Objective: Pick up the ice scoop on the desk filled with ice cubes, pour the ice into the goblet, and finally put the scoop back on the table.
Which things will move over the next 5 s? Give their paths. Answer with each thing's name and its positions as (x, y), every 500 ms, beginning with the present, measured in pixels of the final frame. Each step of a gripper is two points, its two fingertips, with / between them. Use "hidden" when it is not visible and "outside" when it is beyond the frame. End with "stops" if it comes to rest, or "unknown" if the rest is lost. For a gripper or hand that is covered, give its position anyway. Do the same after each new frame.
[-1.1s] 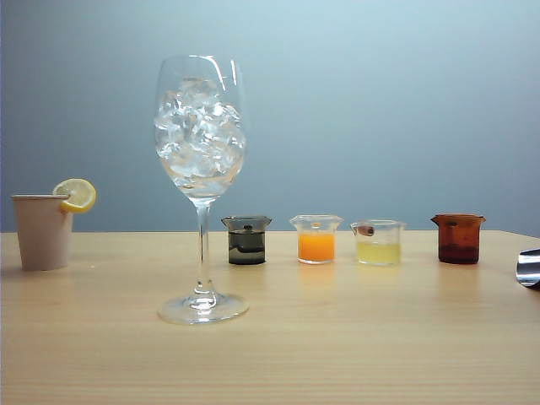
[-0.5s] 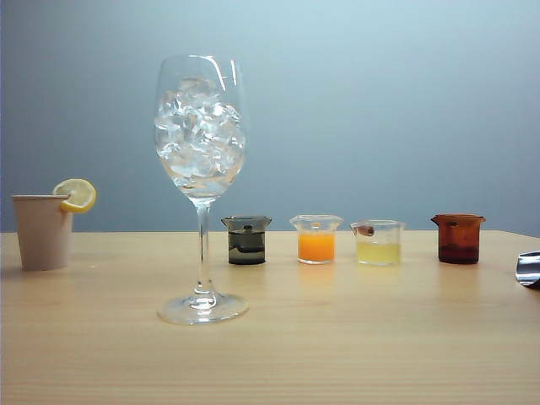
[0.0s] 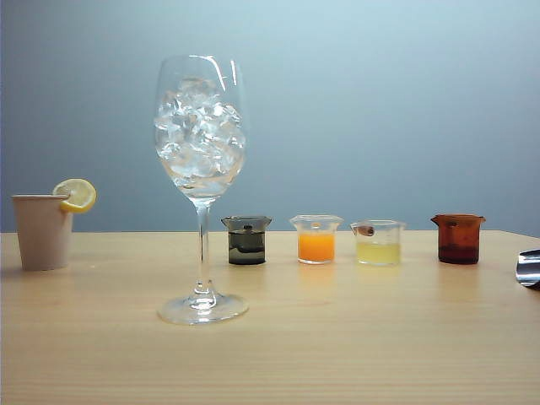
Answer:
robot's left gripper: outside outside outside outside outside outside (41, 15)/(41, 15) (38, 4)/(38, 4) outside outside outside

